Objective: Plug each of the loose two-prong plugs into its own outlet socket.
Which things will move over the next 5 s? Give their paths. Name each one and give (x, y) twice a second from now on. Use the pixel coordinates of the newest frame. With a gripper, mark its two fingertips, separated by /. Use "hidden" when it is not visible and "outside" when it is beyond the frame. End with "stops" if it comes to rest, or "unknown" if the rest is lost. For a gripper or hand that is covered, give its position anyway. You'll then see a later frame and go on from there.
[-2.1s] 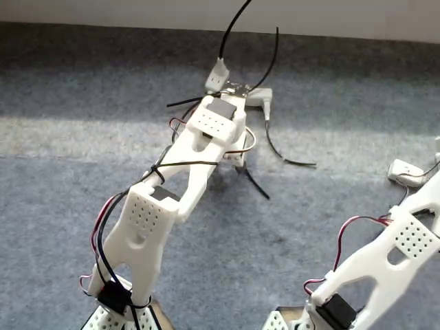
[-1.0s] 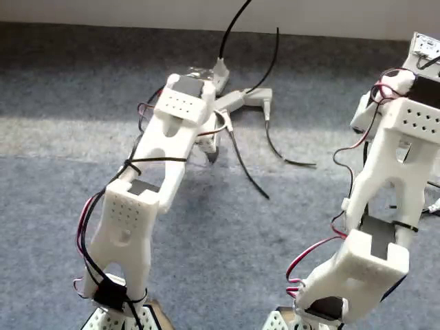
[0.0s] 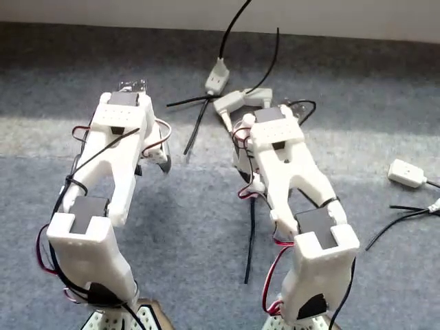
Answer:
left gripper: (141, 176)/(167, 174) (141, 176)/(167, 173) (142, 176)/(168, 172) (142, 176)/(168, 172) (142, 176)/(168, 172) (142, 176)/(168, 172) (142, 176)/(168, 172) (142, 176)/(168, 172) (138, 178)/(165, 174) (130, 182)/(158, 178) (95, 178)/(125, 173)
right gripper: (247, 181)/(269, 177) (329, 190)/(366, 193) (387, 197)/(427, 206) (410, 200)/(437, 213) (413, 199)/(439, 209) (430, 207)/(439, 219) (431, 198)/(439, 207) (428, 190)/(439, 197) outside (217, 88)/(234, 91) (198, 110)/(214, 113)

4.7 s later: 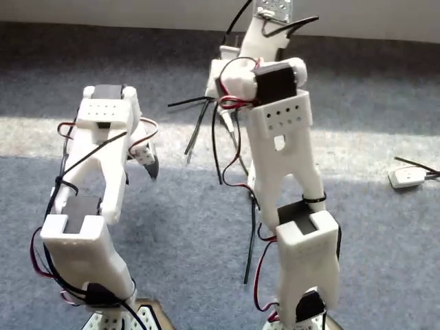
white two-prong plug with black cord: hidden hidden hidden (170, 146) (166, 147) (162, 148) (159, 148) (163, 144) (159, 134) (127, 98) (118, 92)
left gripper: (127, 184)/(155, 180) (74, 173)/(104, 169) (66, 164)/(99, 161) (124, 160)/(159, 159) (139, 159)/(171, 158) (143, 158)/(170, 157) (147, 157)/(170, 155) (154, 152)/(171, 152) (152, 141)/(166, 142) (118, 103)/(135, 106) (108, 94)/(129, 97)
right gripper: (217, 88)/(234, 91) (185, 125)/(202, 128) (200, 146)/(225, 153) (284, 146)/(331, 160) (299, 145)/(353, 159) (296, 144)/(353, 157) (292, 143)/(351, 154) (279, 142)/(340, 151) (266, 140)/(327, 151) (249, 136)/(304, 158) (237, 134)/(289, 163)

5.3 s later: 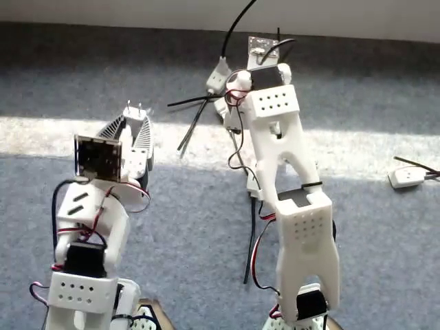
white two-prong plug with black cord: (134, 116) (157, 126) (180, 140) (197, 148) (197, 149) hidden hidden (197, 148) (198, 150) (199, 155) (201, 154)
left gripper: (124, 115)/(147, 116) (147, 126)/(169, 124) (170, 138)/(192, 139) (187, 144)/(209, 148) (188, 146)/(210, 151) (187, 145)/(208, 150) (182, 143)/(204, 148) (189, 143)/(209, 148) (190, 145)/(210, 150) (192, 146)/(211, 154) (194, 146)/(213, 153)
right gripper: (234, 134)/(287, 163) (221, 147)/(265, 164) (225, 122)/(267, 141) (232, 115)/(269, 131) (203, 147)/(232, 154) (188, 158)/(215, 160) (197, 146)/(220, 149) (232, 123)/(253, 127) (232, 133)/(252, 137) (209, 147)/(225, 150) (223, 137)/(239, 140)

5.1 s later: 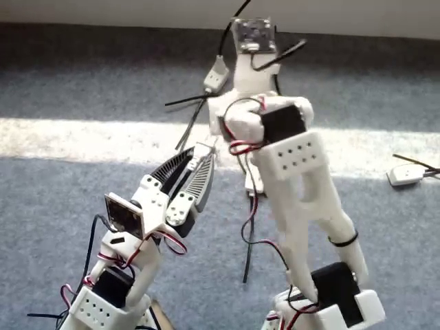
left gripper: (195, 146)/(213, 153) (190, 148)/(209, 154) (201, 149)/(219, 156) (217, 151)/(235, 156) (233, 154)/(250, 157) (246, 156)/(263, 158) (247, 161)/(263, 162) (247, 165)/(263, 166) (247, 165)/(263, 166) stops
right gripper: (226, 135)/(241, 138) (328, 140)/(338, 144) (321, 181)/(331, 184) (326, 194)/(335, 197) (330, 206)/(339, 211) (334, 217)/(342, 221) stops

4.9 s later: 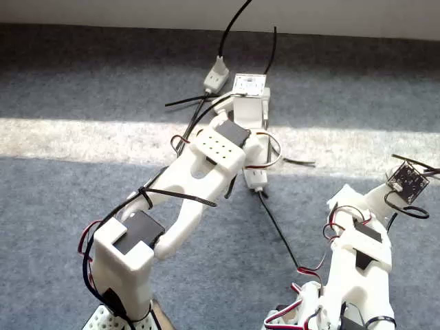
white outlet socket with black cord: (254, 173) (252, 166) (251, 164) (255, 176) (253, 166) (258, 175) (260, 179) (257, 178) (254, 175) (250, 171) (248, 169)
left gripper: (245, 164)/(261, 165) (242, 158)/(257, 159) (241, 156)/(257, 156) (249, 165)/(265, 166) (241, 152)/(256, 153) (240, 144)/(256, 143) (252, 151)/(268, 150) (264, 161)/(280, 160) (258, 155)/(274, 153) (252, 148)/(268, 146) (247, 144)/(263, 142)

